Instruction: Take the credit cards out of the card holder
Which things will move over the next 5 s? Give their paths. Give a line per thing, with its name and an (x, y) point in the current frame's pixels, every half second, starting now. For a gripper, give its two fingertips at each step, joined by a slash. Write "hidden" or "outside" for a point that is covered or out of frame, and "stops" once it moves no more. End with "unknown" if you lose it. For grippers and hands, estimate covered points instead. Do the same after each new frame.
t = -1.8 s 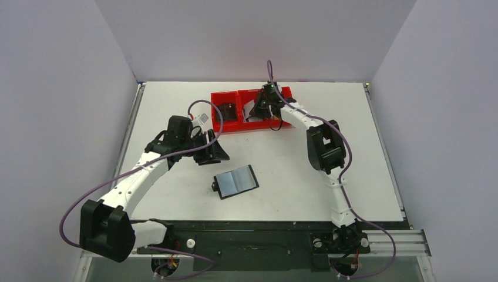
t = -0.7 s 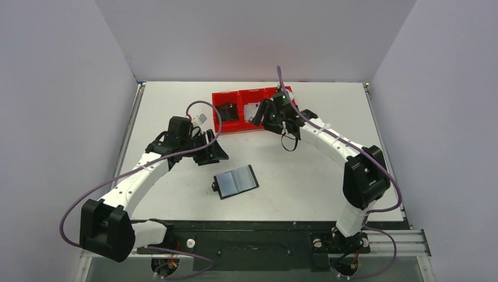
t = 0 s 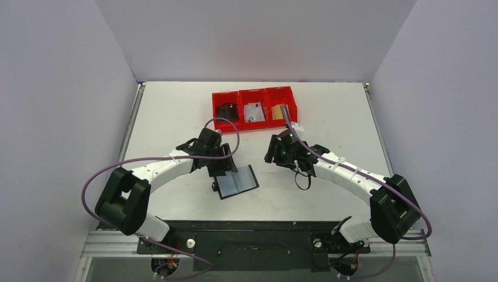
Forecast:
black card holder with clear sleeves: (236, 181) (237, 181) (243, 182) (247, 185) stops
robot's left gripper: (227, 173)/(236, 170) (232, 174)/(242, 172) (242, 174)/(252, 174) (246, 178)/(257, 177) (236, 185)/(239, 185) (235, 187)/(235, 187) (235, 187)/(235, 187) (235, 187)/(235, 187) (236, 187)/(236, 187) (245, 186)/(246, 185) (245, 186)/(245, 186)
robot's right gripper: (266, 158)/(278, 161) (271, 161)/(283, 164) (274, 164)/(286, 168) (271, 169)/(282, 172) (263, 178)/(266, 179) (261, 181)/(261, 181) (261, 183)/(261, 183) (255, 185)/(255, 185) (249, 185)/(249, 185) stops

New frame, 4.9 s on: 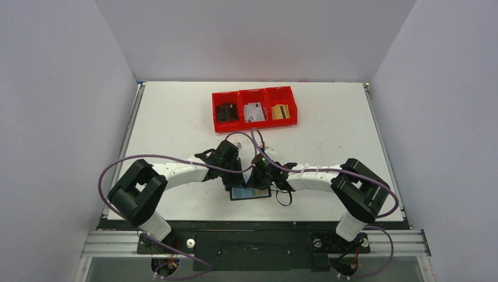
robot's left gripper: (246, 186)/(246, 186) (245, 187)/(245, 187) (245, 187)/(245, 187) (245, 187)/(245, 187) (239, 180)/(239, 180) (232, 175)/(232, 175) (230, 175)/(230, 175) (227, 175)/(227, 175) (228, 176)/(228, 176) (234, 172)/(236, 172) (246, 178)/(249, 177)
robot's right gripper: (247, 185)/(247, 185) (253, 175)/(253, 175) (258, 178)/(261, 179) (253, 180)/(256, 181) (250, 181)/(254, 182) (244, 180)/(248, 181) (241, 180)/(245, 182) (229, 181)/(236, 183) (229, 182)/(236, 184) (243, 170)/(250, 173) (259, 179)/(262, 180)

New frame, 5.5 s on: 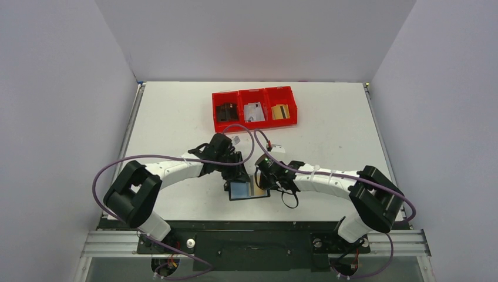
gold card with black stripe: (258, 185) (258, 185) (256, 185) (255, 185) (253, 184) (251, 184) (251, 184) (249, 185) (247, 186) (244, 187) (242, 188)
robot's left gripper: (246, 181)/(249, 180) (246, 185)/(249, 184) (247, 187)/(250, 187) (247, 188)/(248, 187) (246, 188)/(246, 188) (245, 187)/(245, 187) (244, 188)/(244, 188) (242, 189)/(242, 189) (240, 190)/(240, 190) (236, 191)/(236, 191) (231, 192)/(231, 192)

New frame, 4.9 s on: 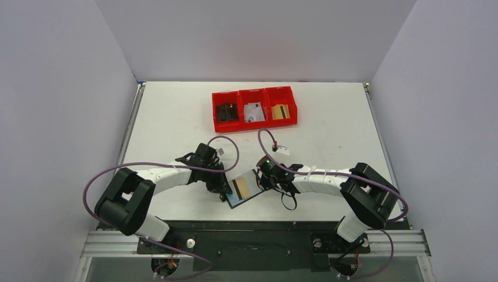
gold card with black stripe: (241, 188) (245, 188) (245, 188) (245, 188) (246, 188) (245, 188) (239, 190) (234, 188) (229, 184) (237, 167) (246, 151)
robot's left gripper: (232, 192)/(232, 192) (234, 189)/(234, 189) (236, 188)/(236, 188) (236, 189)/(237, 188) (237, 189)/(239, 189) (241, 188)/(241, 188) (236, 190)/(236, 190) (227, 190)/(227, 190) (225, 184)/(225, 184) (233, 165)/(233, 165) (243, 148)/(243, 148)
robot's right gripper: (262, 181)/(262, 181) (266, 183)/(268, 183) (257, 180)/(262, 180) (257, 186)/(257, 186) (256, 186)/(256, 186) (255, 185)/(255, 185) (254, 185)/(254, 185) (253, 184)/(253, 184) (251, 180)/(258, 180) (257, 156)/(267, 159) (254, 153)/(260, 156)

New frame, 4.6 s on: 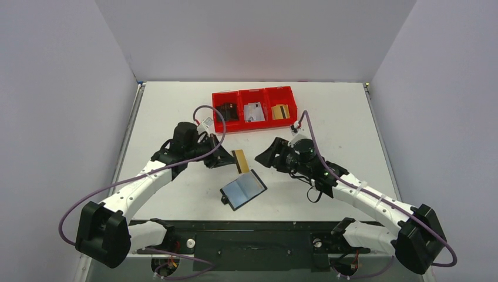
gold card with black stripe: (240, 161) (248, 147) (249, 147) (257, 139) (276, 118) (287, 106) (285, 110) stops
robot's left gripper: (236, 160)/(236, 160) (244, 147)/(244, 147) (245, 146)/(245, 146) (239, 151)/(243, 148) (226, 159)/(233, 157) (224, 161)/(230, 160) (223, 162)/(230, 161) (223, 162)/(230, 161) (222, 161)/(229, 160) (220, 173)/(227, 170) (221, 177)/(229, 174)
robot's right gripper: (256, 158)/(266, 161) (254, 153)/(258, 156) (254, 154)/(254, 154) (259, 154)/(259, 154) (282, 126)/(282, 126) (285, 106)/(285, 106) (284, 107)/(284, 107) (280, 110)/(284, 111) (283, 106)/(291, 109) (273, 138)/(284, 140) (270, 158)/(281, 159)

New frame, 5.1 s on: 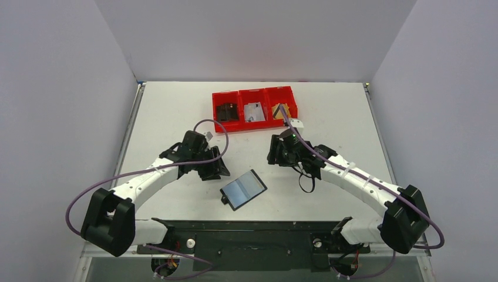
robot's left gripper: (222, 177)/(229, 174) (223, 174)/(230, 171) (223, 175)/(230, 172) (228, 190)/(230, 189) (228, 193)/(228, 193) (231, 189)/(231, 189) (230, 187)/(230, 187) (227, 181)/(227, 181) (235, 179)/(235, 179) (233, 184)/(233, 184) (232, 183)/(232, 183)
robot's right gripper: (268, 158)/(279, 159) (256, 171)/(267, 171) (253, 180)/(258, 180) (252, 184)/(252, 184) (253, 187)/(253, 187) (246, 192)/(246, 192) (242, 192)/(242, 192) (239, 190)/(239, 190) (238, 191)/(238, 191) (241, 186)/(243, 186) (244, 181)/(246, 182)

